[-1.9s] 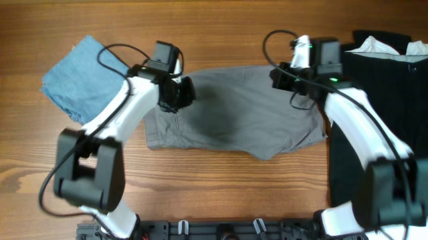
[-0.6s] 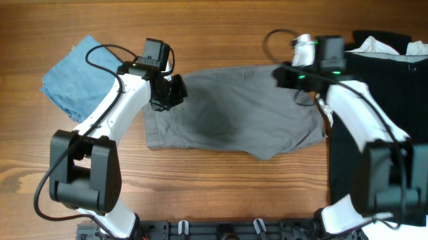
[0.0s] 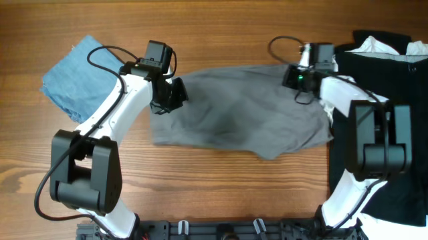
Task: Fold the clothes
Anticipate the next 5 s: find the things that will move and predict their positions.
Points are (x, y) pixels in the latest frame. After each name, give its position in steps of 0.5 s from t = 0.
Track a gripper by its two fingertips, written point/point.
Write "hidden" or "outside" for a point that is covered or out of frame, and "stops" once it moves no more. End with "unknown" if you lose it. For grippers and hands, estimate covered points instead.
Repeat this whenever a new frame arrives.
grey shorts: (243, 111) (245, 111) (246, 112) (247, 113) (252, 116) (231, 120) (197, 115) (196, 114) (201, 116) (203, 116) (205, 116)
robot's left gripper: (181, 104)/(182, 104) (164, 114)/(178, 107) (143, 112)/(165, 101) (156, 111)/(172, 104) (185, 106)/(185, 106) (159, 123)/(159, 123) (136, 81)/(137, 81) (188, 81)/(189, 81) (208, 103)/(234, 103) (176, 79)/(180, 78) (187, 110)/(187, 110)
robot's right gripper: (288, 78)/(288, 78) (296, 83)/(296, 83) (269, 110)/(269, 110) (267, 114)/(267, 114) (267, 114)/(267, 114) (269, 118)/(269, 118) (272, 105)/(272, 105) (274, 104)/(274, 104) (280, 105)/(281, 106) (259, 94)/(260, 94) (241, 104)/(241, 104)

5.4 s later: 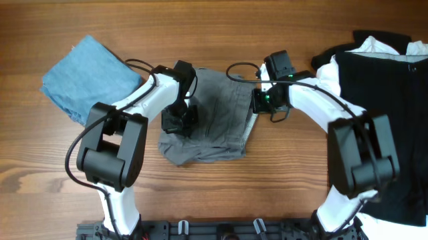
grey shorts: (207, 116) (199, 118) (199, 118) (199, 118) (206, 112) (213, 106) (212, 102) (210, 97) (210, 97) (213, 97) (212, 101)
robot's left gripper: (188, 135)/(188, 135) (171, 118)/(175, 116) (170, 136)/(171, 136) (171, 140)/(174, 139) (173, 107)/(182, 104) (183, 124)/(183, 124) (180, 122)/(180, 122) (160, 121)/(175, 108) (166, 131)/(187, 112) (184, 128)/(199, 107) (205, 110)/(205, 110)
robot's right gripper: (256, 107)/(257, 107) (237, 120)/(238, 119) (235, 143)/(236, 143) (244, 124)/(244, 124) (238, 103)/(238, 103) (238, 96)/(239, 95) (241, 113)/(242, 113) (233, 109)/(235, 109) (238, 101)/(240, 100) (237, 105)/(239, 105) (237, 105)/(239, 105)

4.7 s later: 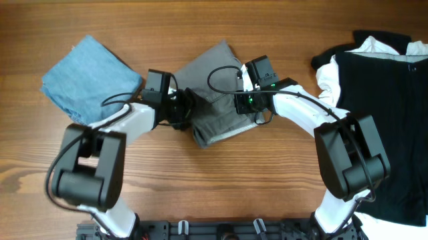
grey shorts: (215, 96) (209, 105) (165, 75) (114, 45) (139, 31) (132, 45) (107, 68) (100, 74) (102, 75) (99, 75) (98, 75)
robot's left gripper: (196, 120)/(206, 104) (204, 113)/(204, 112) (157, 71)/(158, 70) (93, 40)/(94, 39) (126, 6)/(127, 5) (121, 37)/(121, 36) (76, 96)/(88, 77) (53, 87)/(56, 80) (96, 102)/(99, 97) (108, 70)/(123, 67) (117, 94)/(158, 102)
robot's right gripper: (237, 105)/(239, 105) (239, 109)/(241, 108) (253, 74)/(256, 73) (256, 89)/(258, 88) (256, 90)/(260, 90) (257, 92)/(260, 92) (257, 93)/(260, 92) (258, 93)/(262, 92) (257, 92)/(262, 91) (276, 64)/(297, 60) (292, 84)/(335, 74)

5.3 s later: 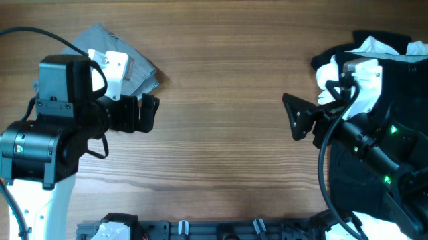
robot's left gripper: (116, 94)/(157, 102) (116, 93)/(157, 102) (116, 94)/(157, 102) (116, 94)/(157, 102) (116, 94)/(157, 102) (116, 94)/(157, 102) (102, 78)/(148, 89) (97, 114)/(139, 118) (109, 128)/(146, 132) (114, 127)/(149, 130) (114, 127)/(149, 130)
robot's right gripper: (284, 95)/(325, 83) (290, 74)/(337, 59) (305, 104)/(347, 97) (302, 119)/(335, 118) (298, 122)/(329, 122) stops

